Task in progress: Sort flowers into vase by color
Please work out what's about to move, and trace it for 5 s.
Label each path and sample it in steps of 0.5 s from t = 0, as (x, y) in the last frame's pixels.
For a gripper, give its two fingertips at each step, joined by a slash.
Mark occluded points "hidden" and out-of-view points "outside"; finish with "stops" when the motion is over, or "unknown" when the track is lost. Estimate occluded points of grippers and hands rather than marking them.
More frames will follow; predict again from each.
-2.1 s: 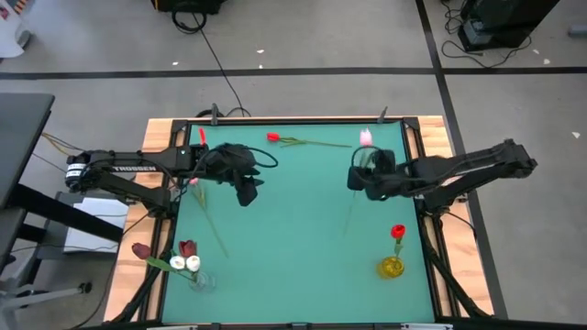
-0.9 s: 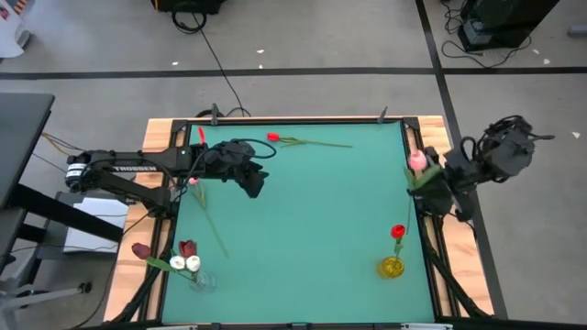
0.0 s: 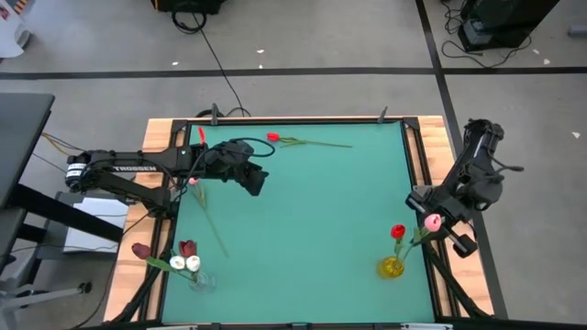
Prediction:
pink tulip: (419, 237) (419, 239) (422, 235) (419, 240) (419, 247) (415, 253) (410, 259) (410, 259) (413, 259) (419, 261) (413, 252)
red tulip: (397, 244) (402, 269) (392, 272) (401, 279) (402, 278) (403, 278) (405, 279) stops
robot's left gripper: (262, 168)/(268, 174) (262, 168)/(268, 173) (262, 168)/(268, 173) (262, 168)/(268, 173) (261, 166)/(267, 171) (259, 158)/(266, 163) (257, 153)/(264, 158) stops
robot's right gripper: (413, 246)/(412, 245) (412, 245)/(411, 244) (414, 239)/(413, 238) (411, 243)/(409, 242) (416, 256)/(408, 249) (428, 264)/(418, 257) (420, 264)/(411, 258) (426, 265)/(417, 261) (424, 263)/(410, 255) (434, 259)/(415, 252) (421, 243)/(402, 237)

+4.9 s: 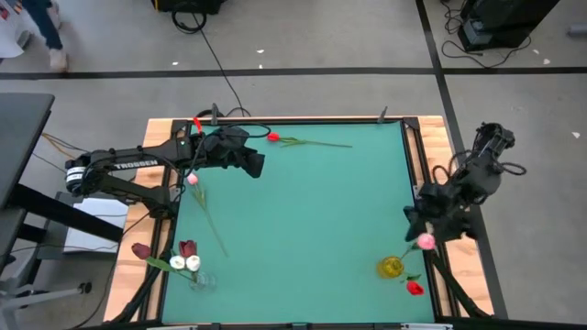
pink tulip: (413, 249) (412, 263) (396, 251) (388, 242) (383, 235) (379, 232) (380, 239) (378, 241) (374, 238) stops
robot's left gripper: (257, 152)/(264, 156) (266, 150)/(272, 155) (318, 168)/(320, 180) (365, 197)/(364, 213) (370, 214)/(366, 232) (372, 205)/(371, 224) (371, 220)/(369, 227) (373, 220)/(367, 236) (361, 183)/(359, 206) (315, 142)/(321, 158) (307, 148)/(312, 163)
robot's right gripper: (425, 247)/(406, 242) (424, 268)/(405, 260) (397, 240)/(383, 231) (387, 230)/(377, 222) (383, 226)/(376, 218) (376, 226)/(371, 217) (385, 223)/(376, 215) (380, 198)/(375, 190) (367, 186)/(366, 178) (346, 190)/(349, 183) (365, 229)/(355, 224)

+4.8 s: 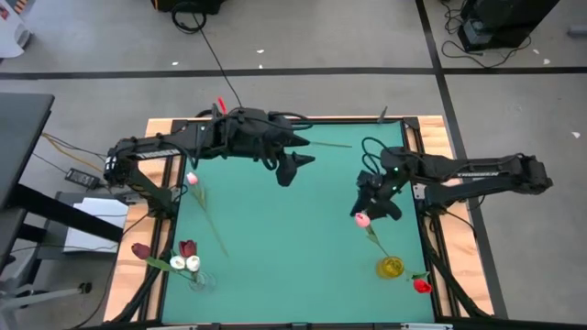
pink tulip: (373, 237) (374, 239) (374, 240) (373, 240) (387, 248) (395, 254) (394, 258) (394, 261) stops
robot's left gripper: (308, 143)/(313, 159) (307, 149)/(312, 164) (306, 147)/(312, 161) (306, 147)/(312, 161) (306, 148)/(311, 162) (305, 146)/(311, 160) (305, 147)/(311, 161) (305, 148)/(311, 162) (300, 138)/(305, 151) (290, 148)/(293, 160) (282, 152)/(284, 161)
robot's right gripper: (357, 223)/(351, 216) (384, 233)/(372, 231) (377, 228)/(367, 225) (369, 235)/(361, 232) (388, 242)/(385, 240) (399, 260)/(391, 257) (428, 258)/(410, 256) (422, 248)/(403, 244) (339, 187)/(335, 181) (303, 166)/(305, 163) (302, 158)/(308, 153)

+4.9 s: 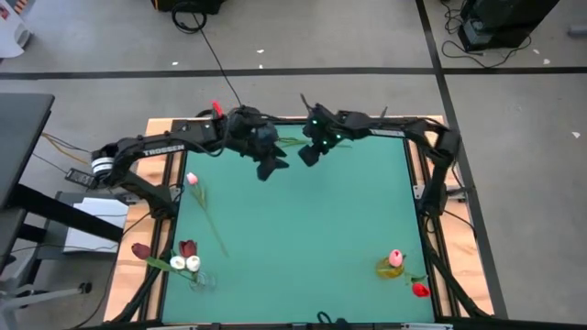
red tulip: (300, 141) (300, 141) (300, 141) (300, 141) (302, 139) (292, 120) (279, 85) (267, 90) (268, 98) (283, 105) (300, 113)
robot's left gripper: (286, 156)/(288, 166) (275, 153)/(279, 161) (275, 153)/(278, 161) (275, 151)/(278, 160) (276, 150)/(279, 159) (271, 149)/(277, 155) (279, 113)/(284, 121) (279, 100)/(282, 109) (280, 107)/(280, 108) (290, 137)/(290, 138) (292, 140)/(292, 140)
robot's right gripper: (302, 159)/(308, 155) (310, 149)/(315, 143) (313, 149)/(316, 144) (314, 143)/(316, 138) (319, 147)/(320, 144) (305, 136)/(305, 136) (293, 107)/(293, 107) (284, 115)/(284, 115) (281, 122)/(283, 119) (280, 131)/(285, 118) (280, 135)/(281, 133)

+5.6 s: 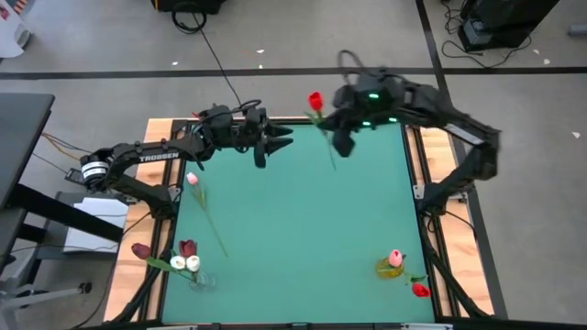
red tulip: (321, 123) (359, 155) (397, 187) (409, 209) (404, 225) (402, 232) (402, 236) (406, 255) (408, 270) stops
robot's left gripper: (292, 131)/(293, 140) (291, 130)/(293, 138) (296, 150)/(298, 158) (301, 169)/(302, 179) (300, 169)/(302, 179) (300, 167)/(302, 178) (300, 165)/(301, 175) (299, 166)/(301, 176) (289, 167)/(293, 174) (239, 175)/(249, 175) (210, 204)/(220, 205)
robot's right gripper: (316, 128)/(317, 127) (374, 157)/(374, 157) (405, 202)/(405, 201) (408, 214)/(407, 213) (400, 230)/(399, 229) (405, 232)/(404, 231) (400, 239)/(399, 237) (422, 262)/(408, 252) (434, 243)/(417, 236) (389, 195)/(384, 186) (372, 203)/(370, 193)

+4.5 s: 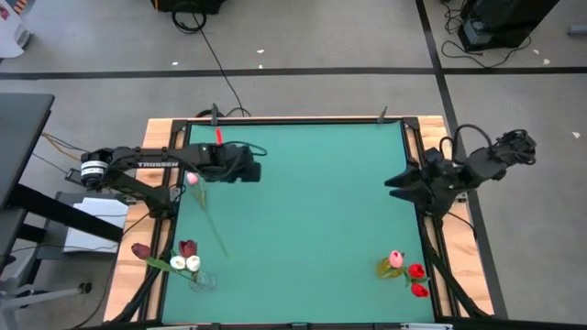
pink tulip: (204, 206) (204, 206) (204, 206) (204, 206) (207, 205) (225, 196) (263, 169) (292, 154) (300, 160) (313, 164) (343, 173)
robot's left gripper: (239, 175)/(249, 175) (210, 204)/(220, 205) (196, 206)/(207, 207) (199, 212)/(209, 212) (209, 211)/(210, 211) (225, 206)/(225, 206) (258, 179)/(259, 180) (289, 168)/(289, 168) (300, 176)/(300, 177) (301, 170)/(301, 172) (298, 162)/(298, 171)
robot's right gripper: (389, 195)/(384, 186) (372, 203)/(370, 193) (366, 207)/(363, 197) (365, 206)/(363, 196) (361, 194)/(360, 185) (347, 179)/(347, 171) (321, 178)/(322, 170) (304, 170)/(305, 161) (299, 169)/(301, 161) (300, 166)/(300, 166) (333, 180)/(333, 180)

